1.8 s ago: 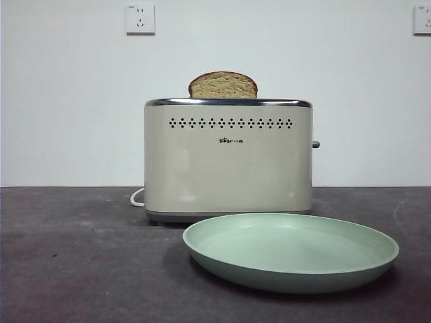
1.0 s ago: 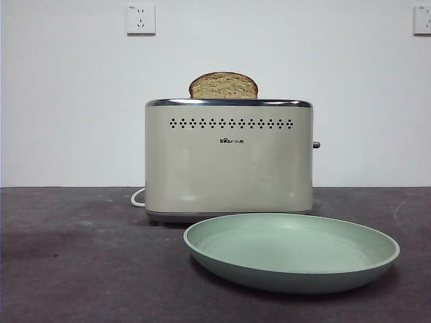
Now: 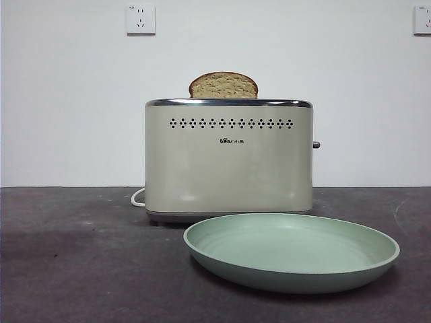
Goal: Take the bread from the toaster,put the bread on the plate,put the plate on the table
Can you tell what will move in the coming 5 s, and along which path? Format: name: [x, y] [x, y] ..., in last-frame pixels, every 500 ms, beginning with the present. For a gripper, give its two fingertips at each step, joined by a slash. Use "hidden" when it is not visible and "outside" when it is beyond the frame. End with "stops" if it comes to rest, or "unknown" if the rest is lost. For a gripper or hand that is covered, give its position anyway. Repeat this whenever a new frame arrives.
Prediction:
slice of bread: [223, 113] [223, 113] [223, 113] [223, 113] [223, 113] [223, 111] [221, 58] [205, 2] hidden [98, 4] [90, 44]
left gripper: outside outside outside [195, 0]/[178, 17] [225, 62]/[207, 70] [229, 88]/[219, 89] outside outside outside outside outside
right gripper: outside outside outside outside outside outside outside outside [411, 26]/[430, 61] [387, 86]/[430, 123] [351, 166]/[419, 202]

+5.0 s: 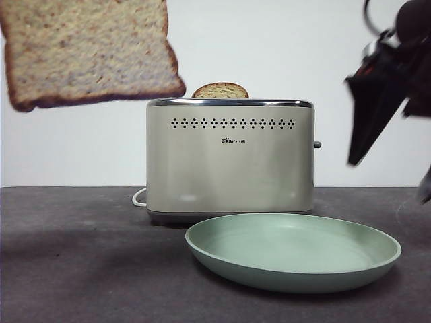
slice of bread: [90, 44] [95, 41] [120, 42] [180, 79] [200, 119] [204, 123] [194, 121] [194, 206] [224, 246] stops
pale green plate: [291, 252] [281, 239] [256, 200] [211, 139] [197, 137] [199, 133] [189, 127] [190, 210] [224, 251] stops
right gripper: [352, 165]/[420, 201] [347, 193]/[381, 211] [332, 190]/[337, 193] [298, 133]/[304, 136] [289, 130]/[295, 134] [291, 131]/[296, 135] [282, 130]/[287, 133] [279, 196]/[285, 198] [306, 244]/[312, 246] [282, 178]/[347, 203] outside

